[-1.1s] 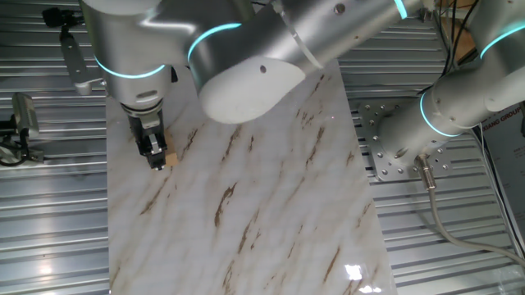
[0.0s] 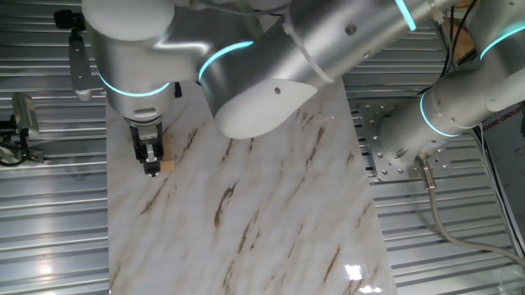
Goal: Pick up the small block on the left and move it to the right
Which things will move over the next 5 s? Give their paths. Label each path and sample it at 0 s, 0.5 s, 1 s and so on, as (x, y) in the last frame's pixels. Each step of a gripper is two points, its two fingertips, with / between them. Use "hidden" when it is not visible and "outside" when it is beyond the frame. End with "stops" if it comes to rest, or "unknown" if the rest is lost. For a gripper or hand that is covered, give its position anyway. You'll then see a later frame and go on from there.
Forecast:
small wooden block: (157, 153) (158, 147) (159, 158) (161, 172) (162, 179) stops
gripper: (153, 167)/(148, 143) (153, 158)/(146, 134) (154, 173)/(148, 149) (154, 187)/(153, 161) (156, 192)/(156, 165) (156, 192)/(156, 166) (156, 193)/(156, 166) (156, 193)/(156, 167) (157, 193)/(157, 167) (156, 193)/(156, 168) (156, 199)/(156, 157)

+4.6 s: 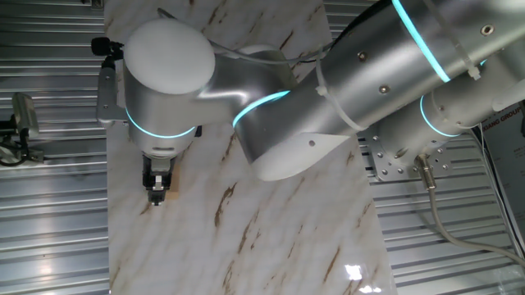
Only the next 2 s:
gripper: (156, 193)/(156, 167) (155, 199)/(155, 155) (158, 191)/(157, 155) (164, 177)/(160, 152) (163, 164)/(163, 161)

